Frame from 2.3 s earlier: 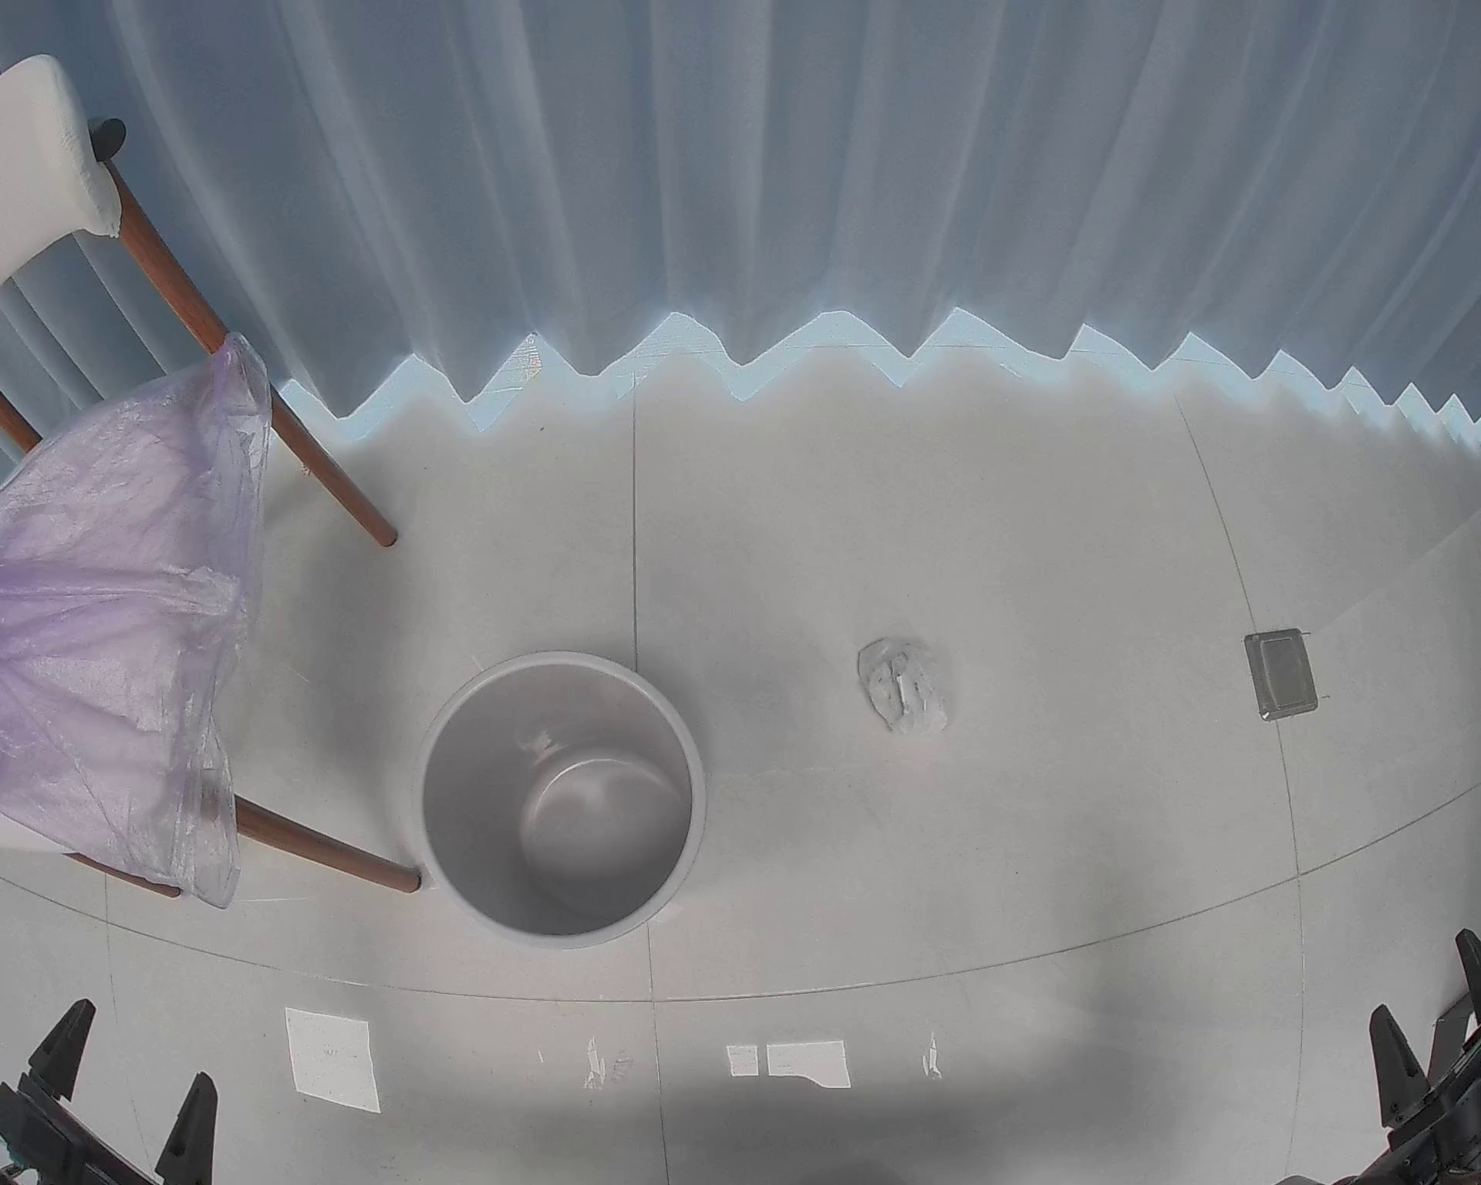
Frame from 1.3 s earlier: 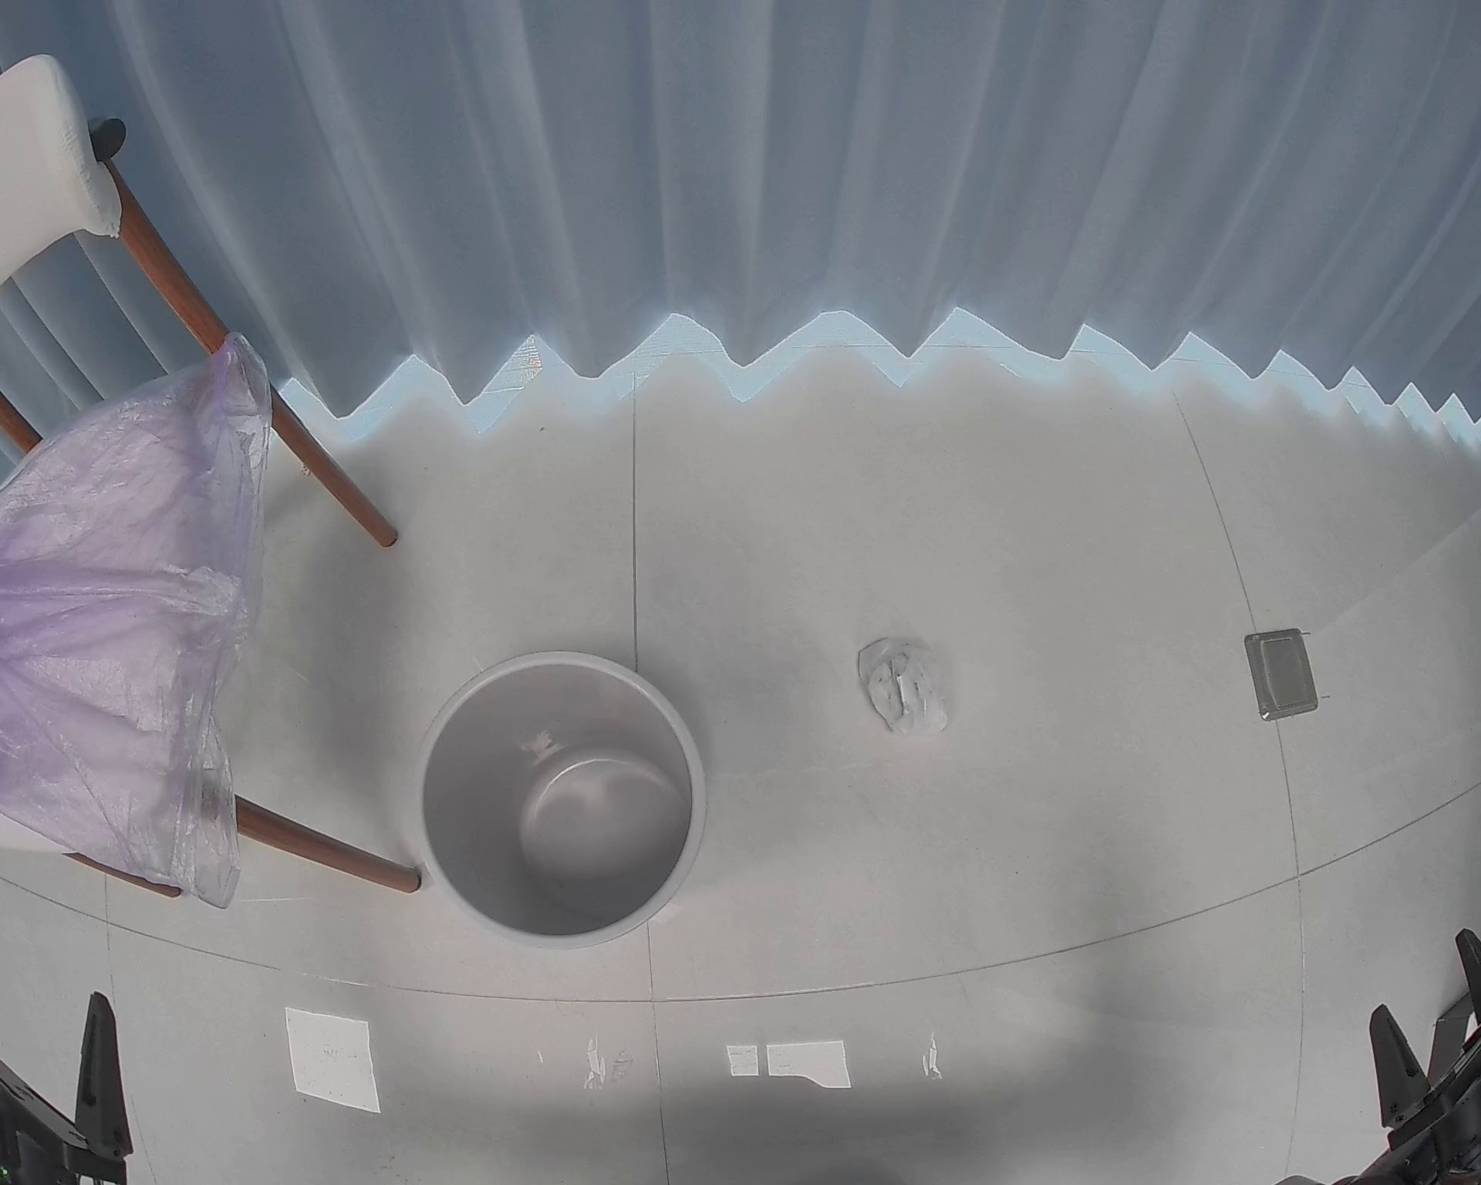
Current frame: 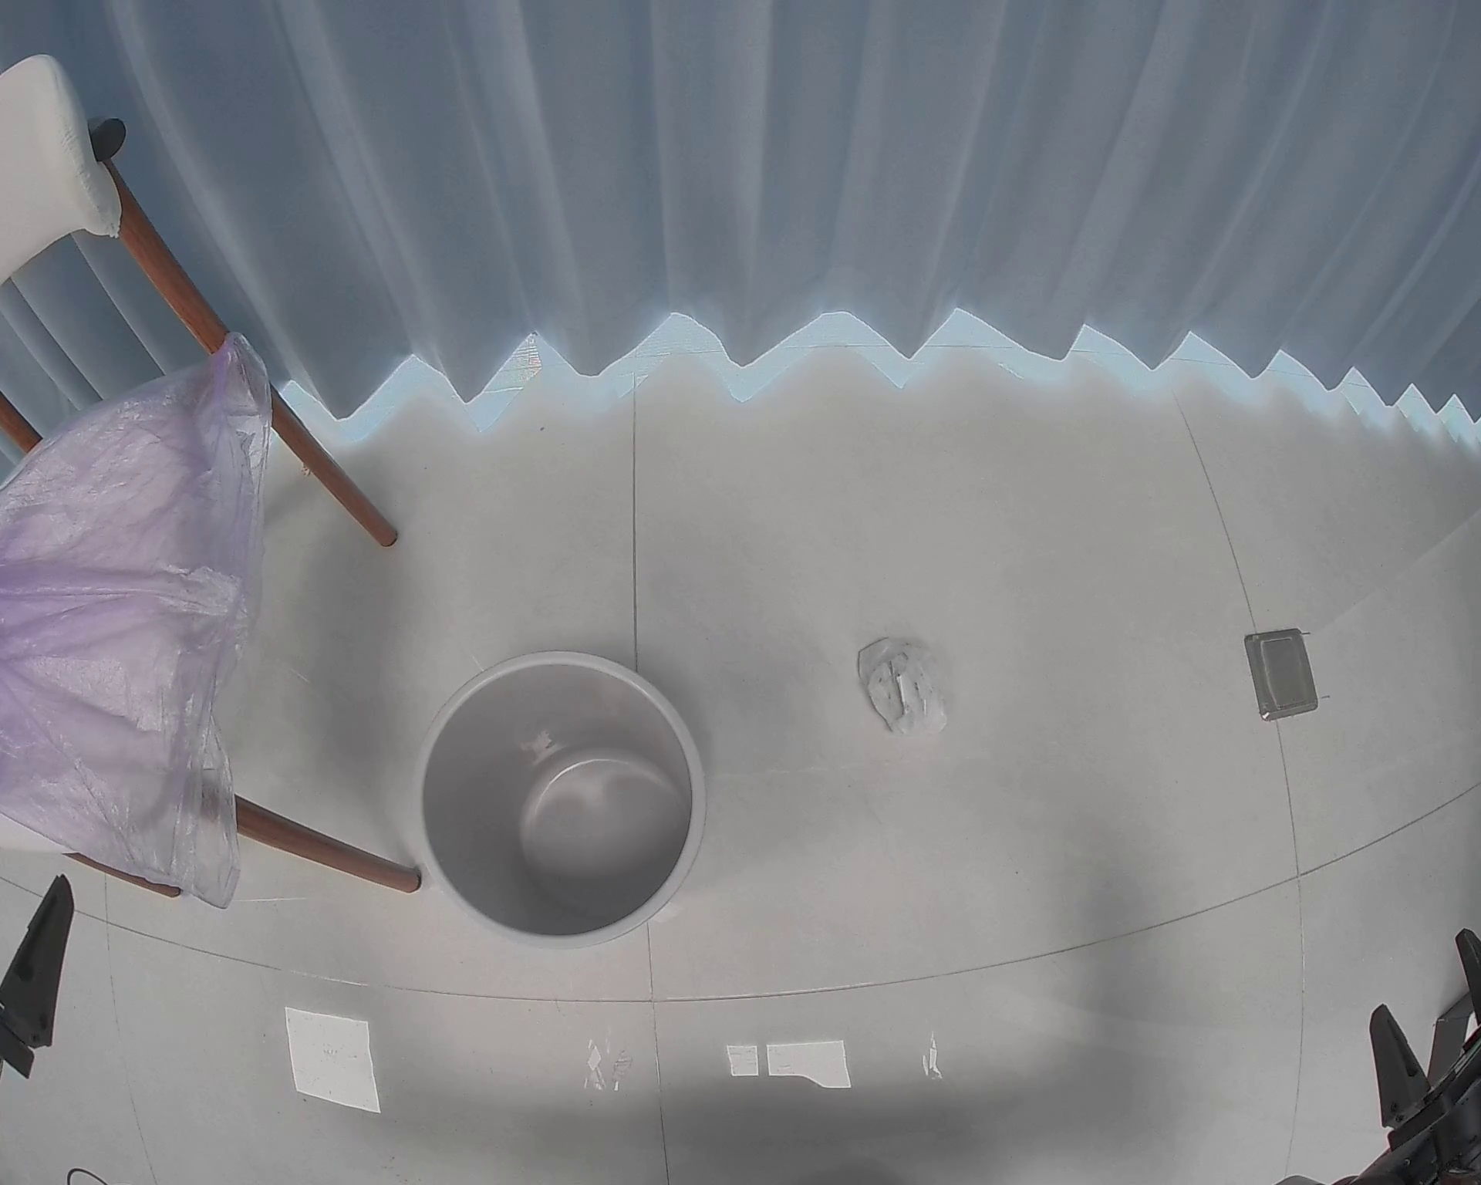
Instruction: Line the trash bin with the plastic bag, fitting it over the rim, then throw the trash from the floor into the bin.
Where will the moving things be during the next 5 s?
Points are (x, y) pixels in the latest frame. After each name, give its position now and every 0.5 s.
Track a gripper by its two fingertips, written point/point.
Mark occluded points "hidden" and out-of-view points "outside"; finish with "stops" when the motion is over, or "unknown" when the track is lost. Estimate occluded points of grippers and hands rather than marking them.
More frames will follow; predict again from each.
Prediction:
robot's left gripper: outside/(62, 881) outside/(112, 858) (34, 699)/(149, 838) (127, 617)/(236, 768) (260, 574)/(364, 747) (289, 583)/(396, 746) (263, 590)/(374, 732) (150, 599)/(258, 720) (175, 593)/(278, 706) (148, 539)/(237, 647) (153, 559)/(238, 667)

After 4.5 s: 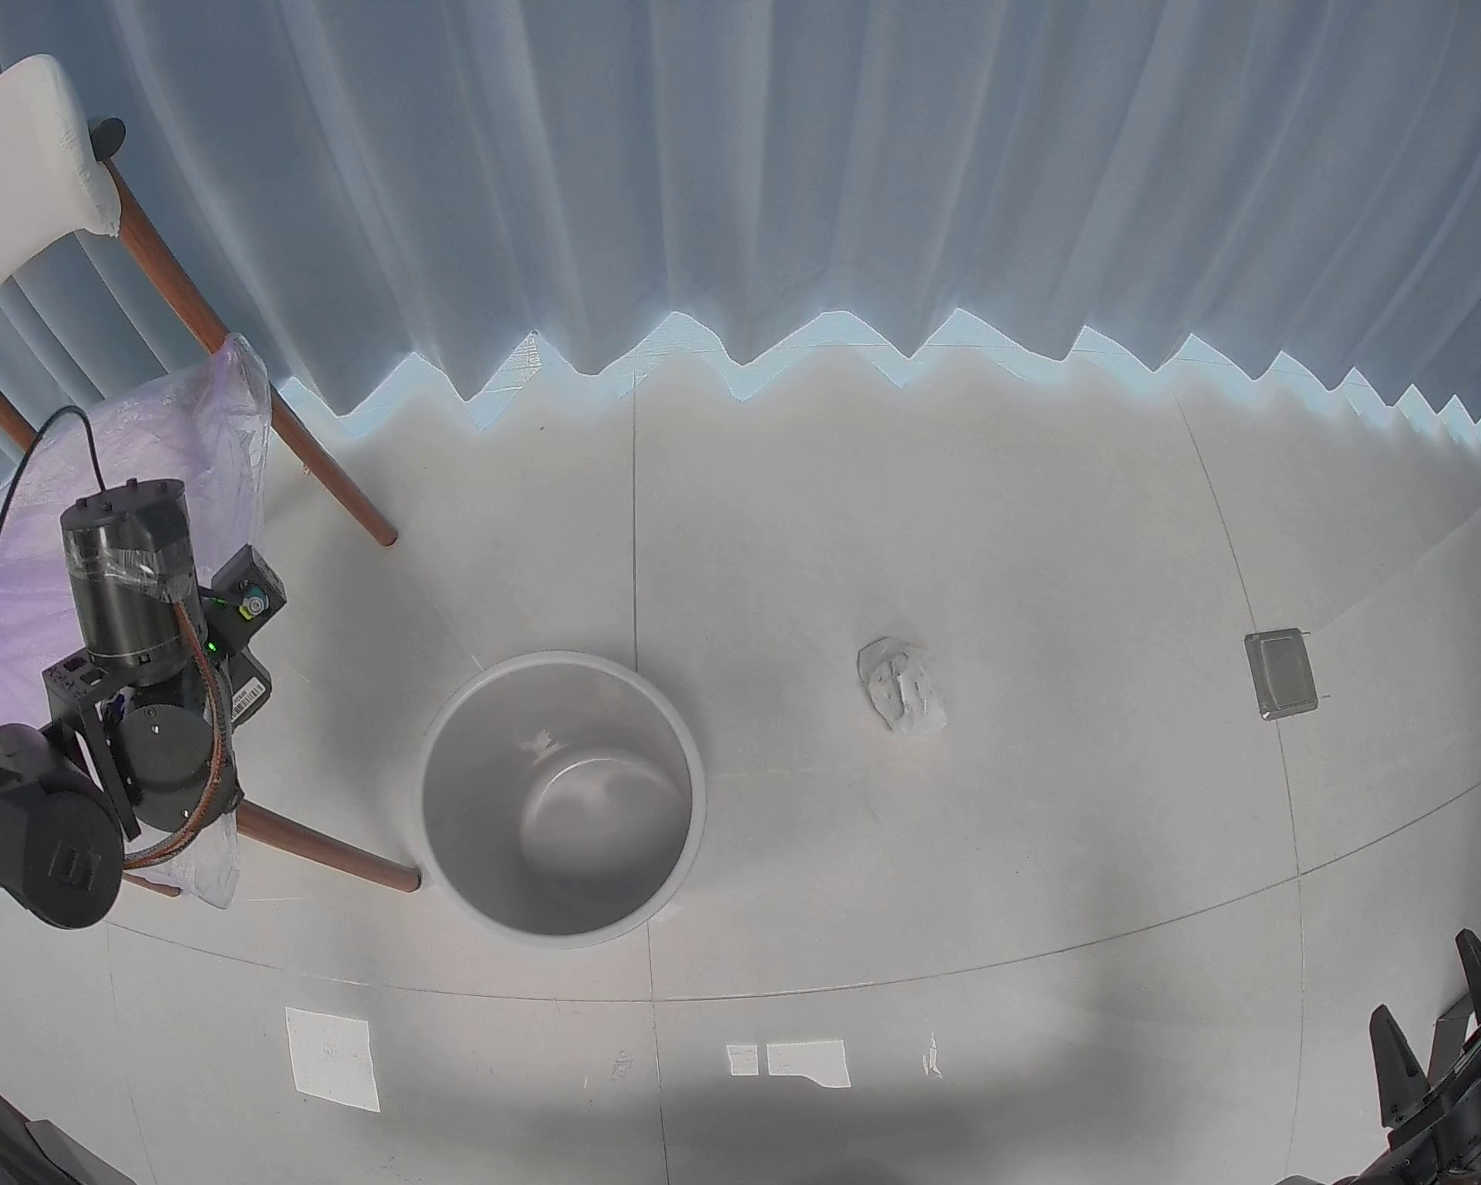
purple plastic bag: (111, 620) (111, 620) (110, 622) (108, 624) (111, 635) (132, 655) (153, 673) (177, 688) (201, 704) (241, 729) (260, 746)
robot's left gripper: (148, 539)/(237, 647) (153, 559)/(238, 667) (185, 612)/(196, 625) (184, 621)/(188, 626) (177, 640)/(182, 646) (208, 673)/(213, 679) (245, 712)/(250, 719) (292, 755)/(297, 762) (331, 786)/(336, 793) (390, 832)/(395, 839) (423, 856)/(428, 863)

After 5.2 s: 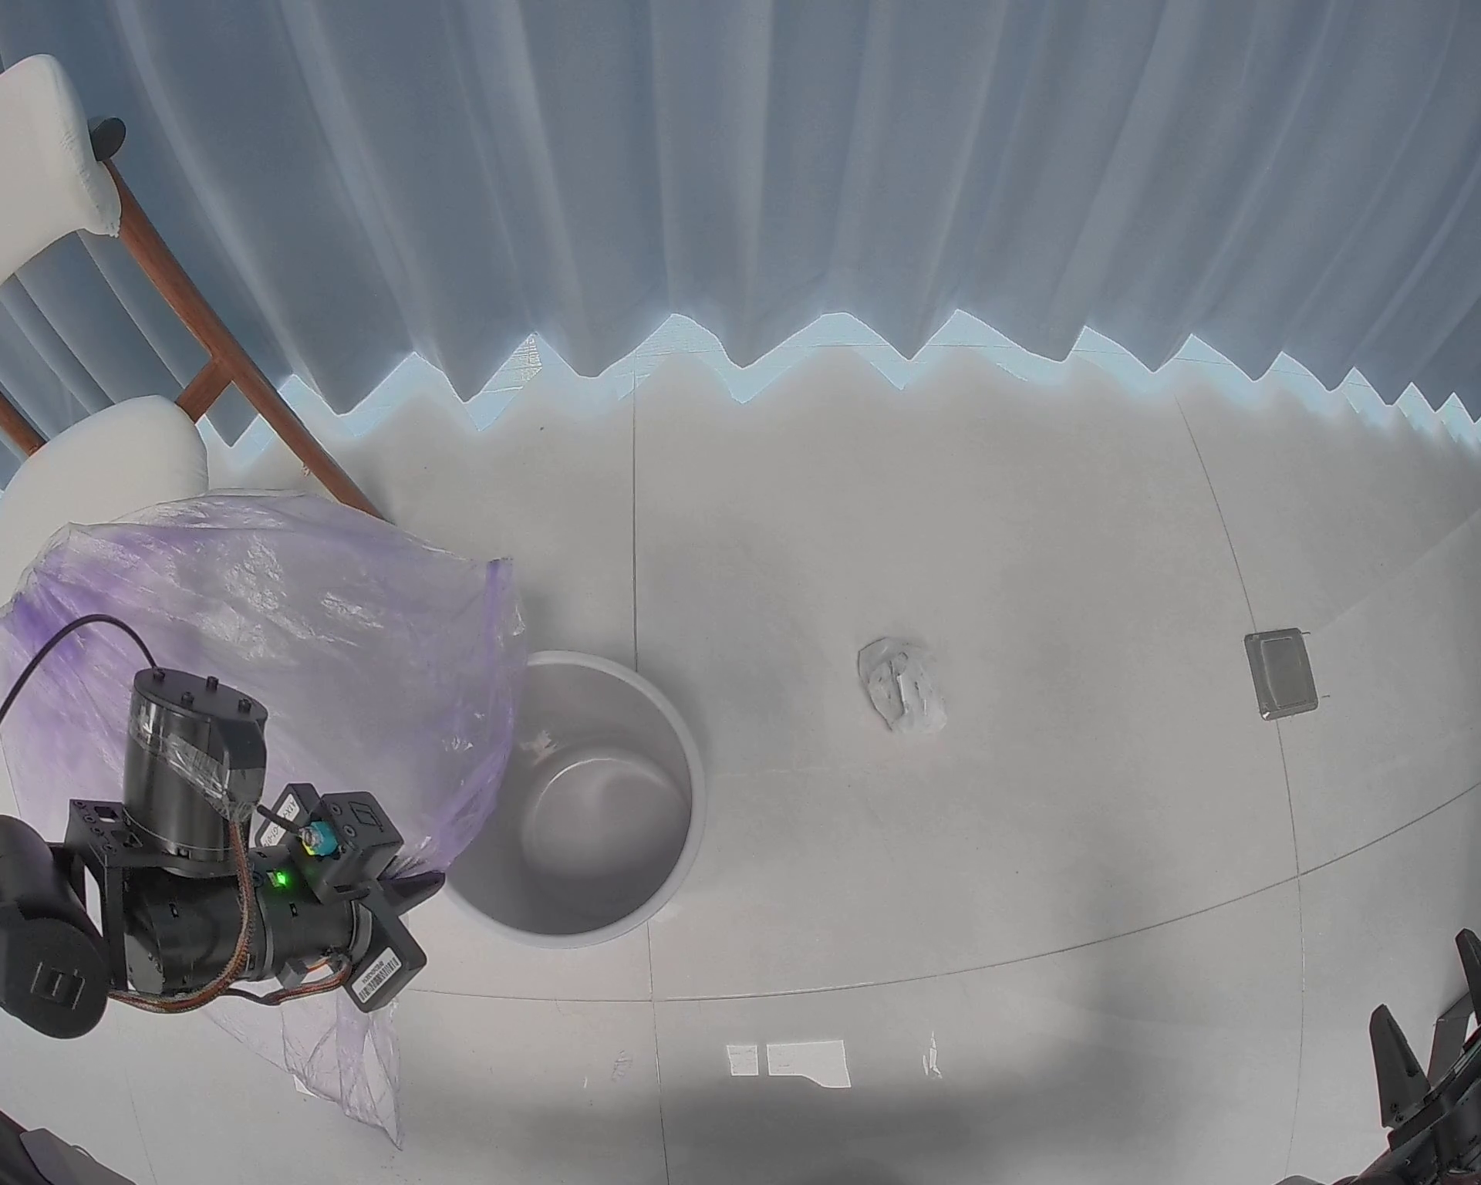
purple plastic bag: (268, 752) (299, 773) (350, 772) (372, 756) (408, 728) (472, 715) (541, 707) (611, 698) (642, 714) (671, 757) (665, 787)
robot's left gripper: (435, 874)/(440, 881) (470, 913)/(475, 920) (553, 867)/(559, 873) (541, 778)/(547, 782) (570, 739)/(575, 742) (617, 824)/(621, 832) (603, 694)/(607, 699) (676, 654)/(680, 657) (678, 682)/(682, 685) (733, 836)/(737, 841) (699, 836)/(703, 841)

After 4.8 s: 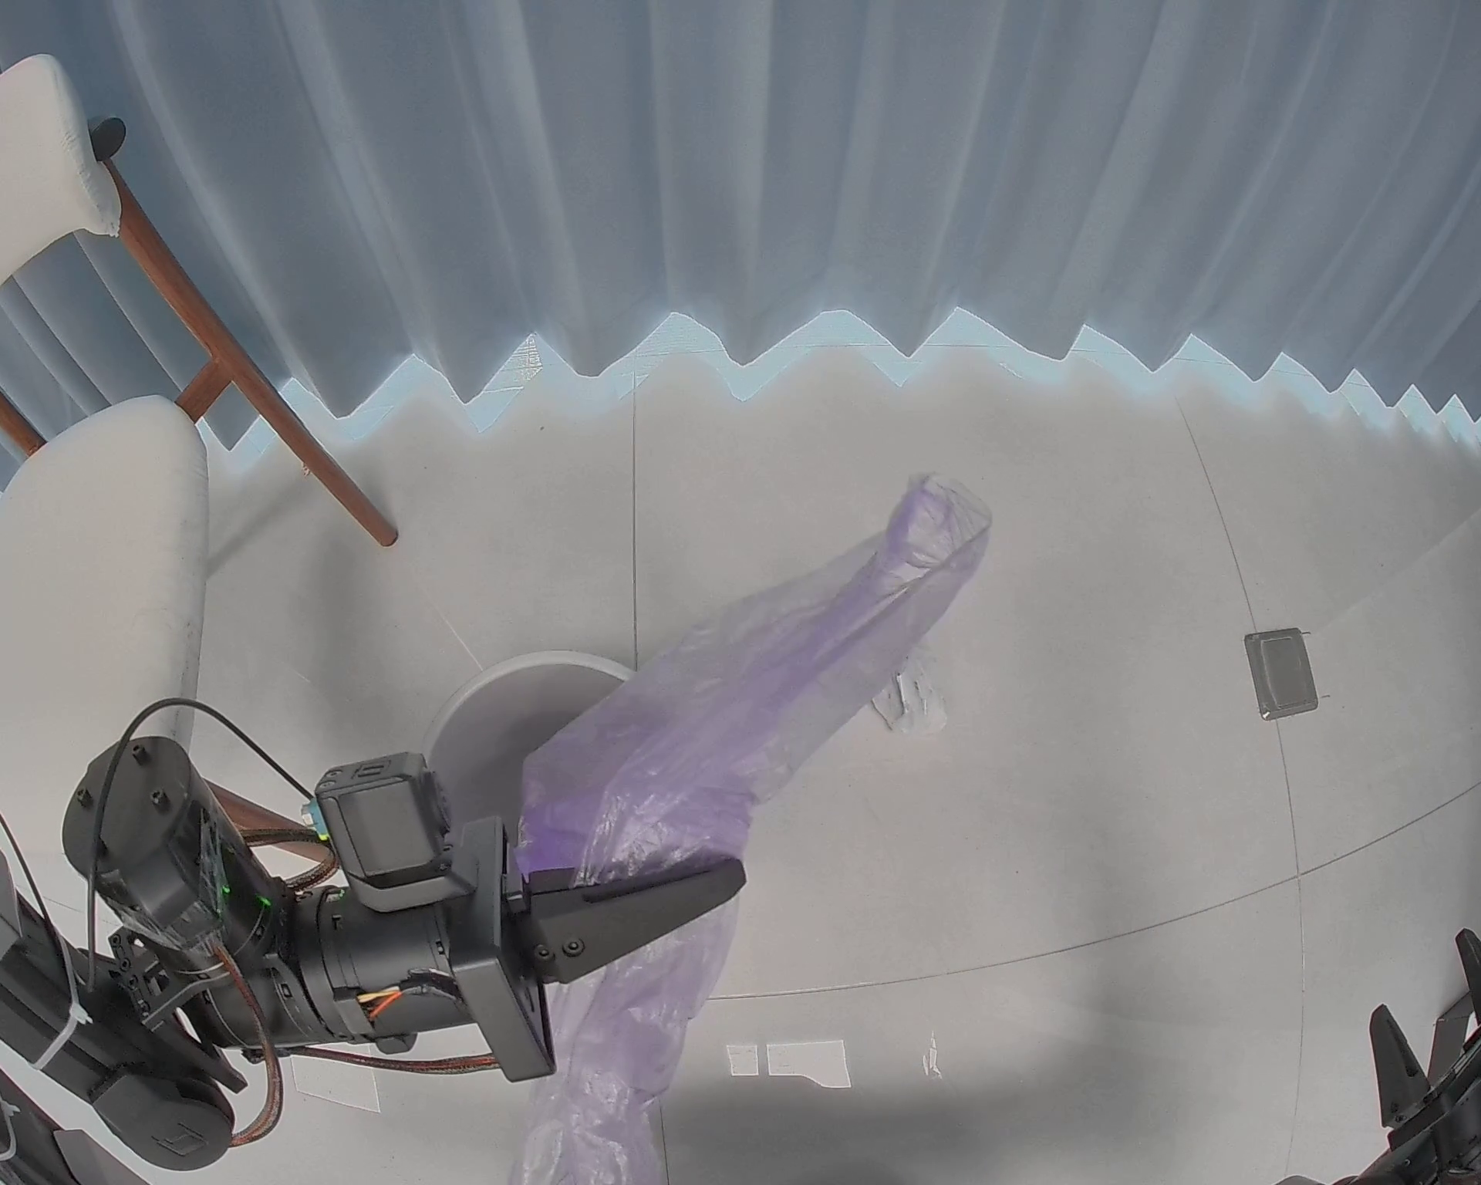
purple plastic bag: (694, 803) (622, 763) (587, 739) (578, 724) (569, 709) (556, 718) (538, 715) (516, 697) (507, 693) (505, 711) (499, 741)
robot's left gripper: (733, 870)/(737, 876) (606, 731)/(609, 734) (506, 671)/(509, 673) (478, 672)/(481, 675) (441, 648)/(446, 650) (412, 666)/(417, 668) (392, 671)/(398, 673) (382, 635)/(388, 637) (384, 634)/(390, 636) (386, 644)/(393, 646) (408, 646)/(414, 648)
robot's right gripper: (1375, 1018)/(1454, 945) (1375, 1018)/(1454, 945) (1375, 1018)/(1454, 945) (1375, 1018)/(1454, 945) (1375, 1018)/(1454, 945) (1375, 1018)/(1454, 945) (1380, 1014)/(1458, 939) (1435, 942)/outside (1346, 856)/(1377, 795) (1218, 817)/(1266, 768) (1145, 779)/(1207, 744)

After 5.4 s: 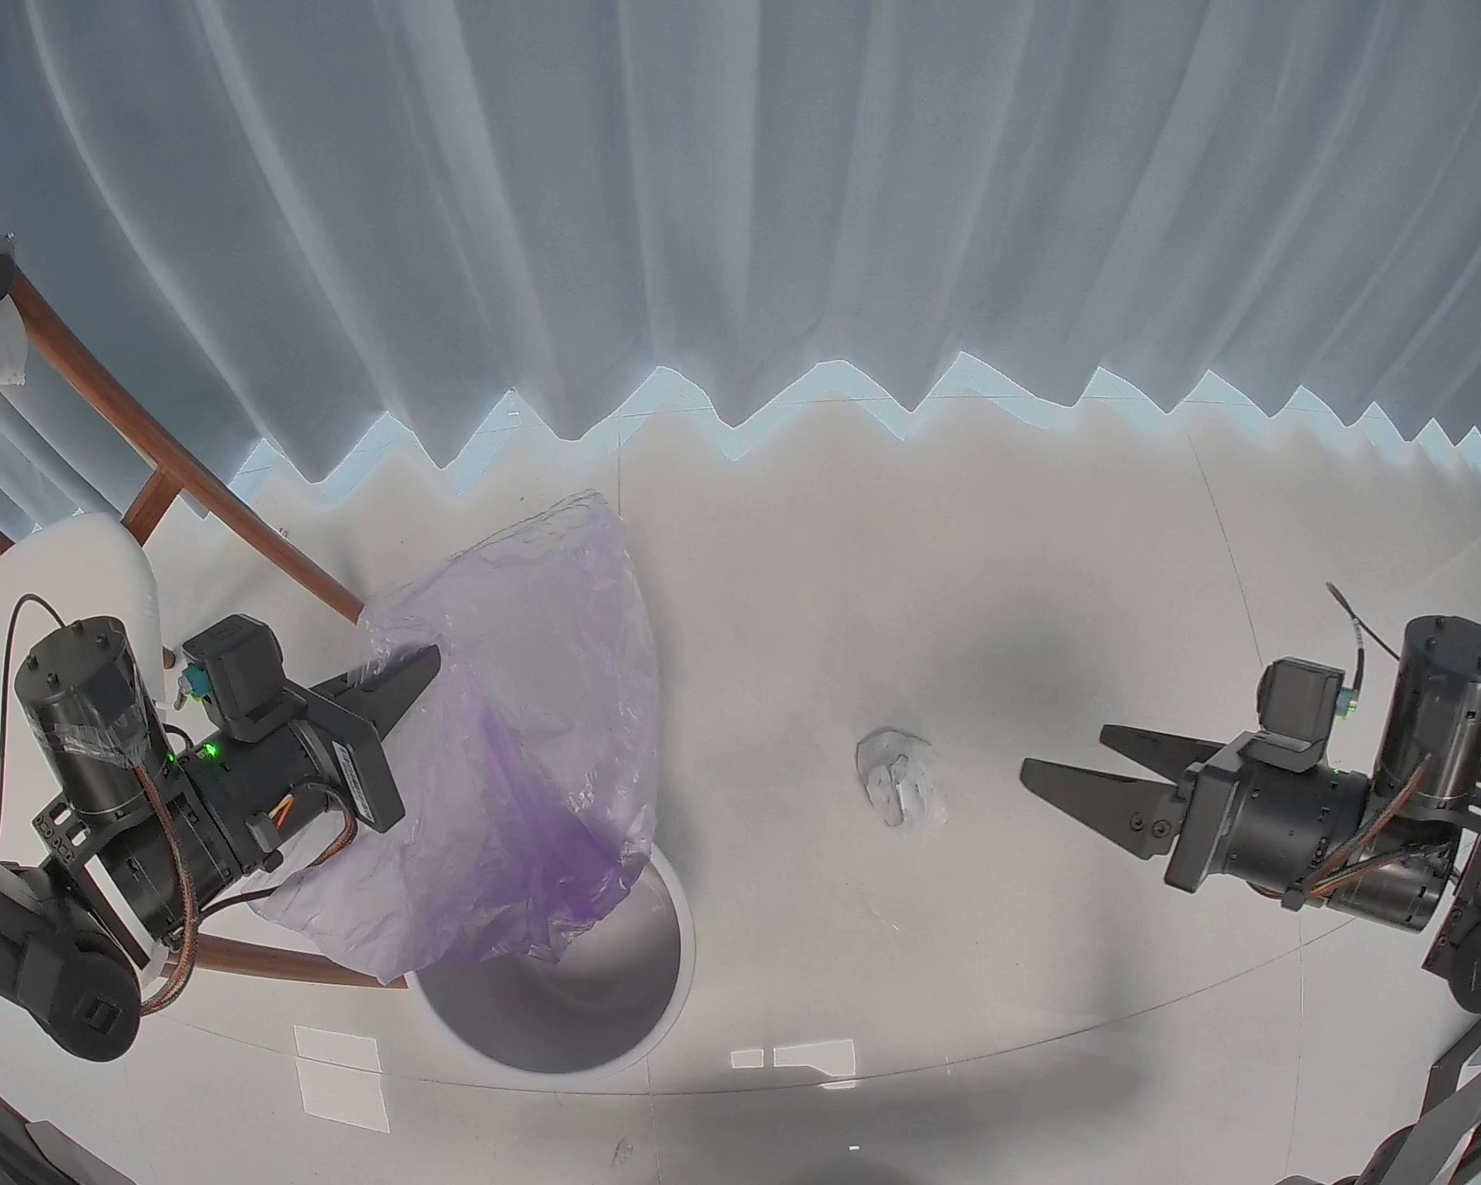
purple plastic bag: (493, 761) (540, 787) (591, 824) (632, 842) (694, 852) (742, 864) (748, 858) (740, 851) (731, 844) (725, 847) (719, 854)
robot's left gripper: (429, 656)/(435, 658) (462, 685)/(468, 688) (552, 738)/(559, 742) (624, 781)/(631, 786) (709, 894)/(716, 901) (742, 947)/(749, 953) (745, 956)/(752, 963) (722, 935)/(728, 942) (697, 863)/(704, 869) (678, 864)/(685, 869) (679, 828)/(686, 833)
robot's right gripper: (1029, 782)/(1103, 750) (922, 751)/(1001, 734) (874, 692)/(953, 699) (883, 662)/(966, 673) (849, 707)/(933, 704) (851, 715)/(902, 713) (859, 733)/(863, 733) (814, 797)/(818, 796) (755, 900)/(760, 897) (727, 1001)/(732, 997) (720, 1128)/(725, 1124)

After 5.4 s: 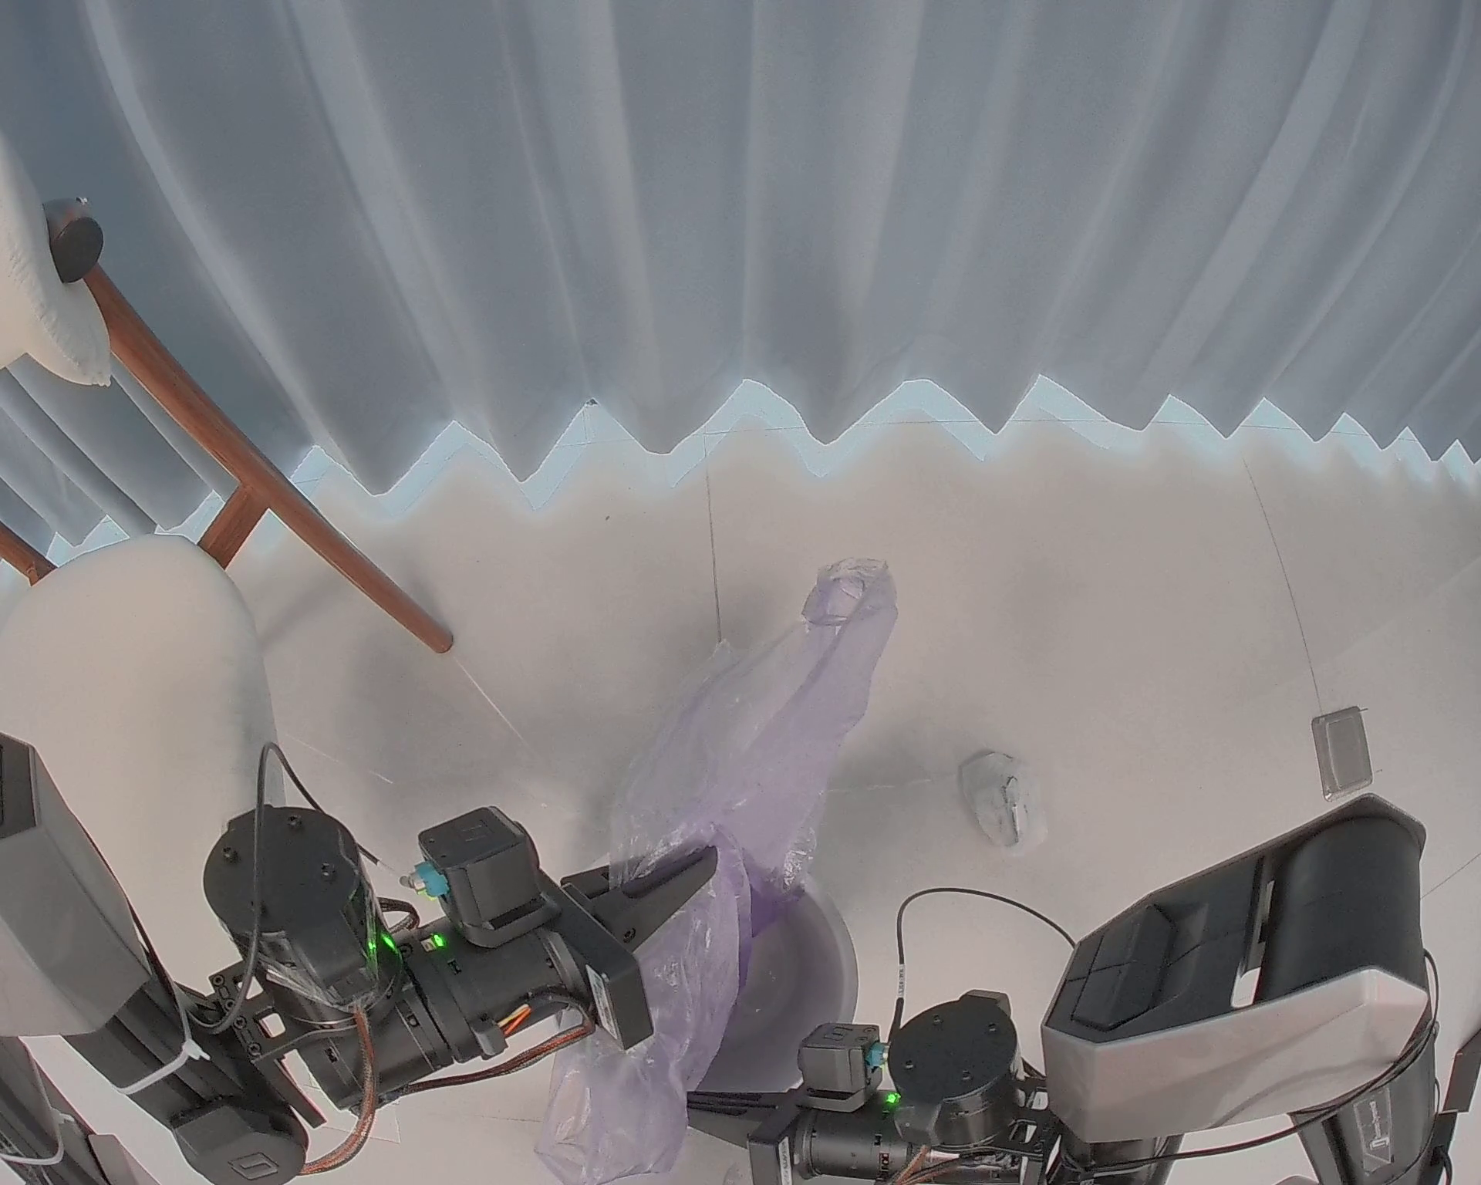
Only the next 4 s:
purple plastic bag: (715, 859) (724, 852) (718, 851) (716, 859) (721, 868) (735, 872) (710, 932) (705, 935) (685, 912)
robot's left gripper: (704, 854)/(711, 859) (691, 893)/(698, 898) (660, 909)/(667, 914) (627, 908)/(634, 913) (632, 955)/(639, 960) (648, 970)/(654, 976) (645, 945)/(652, 950) (631, 934)/(638, 939) (577, 893)/(584, 898)
robot's right gripper: (682, 1116)/(687, 1113) (656, 993)/(661, 991) (675, 954)/(681, 953) (757, 977)/(762, 974) (864, 843)/(870, 839) (808, 794)/(814, 791) (732, 935)/(738, 931) (739, 946)/(745, 943) (783, 846)/(788, 846)

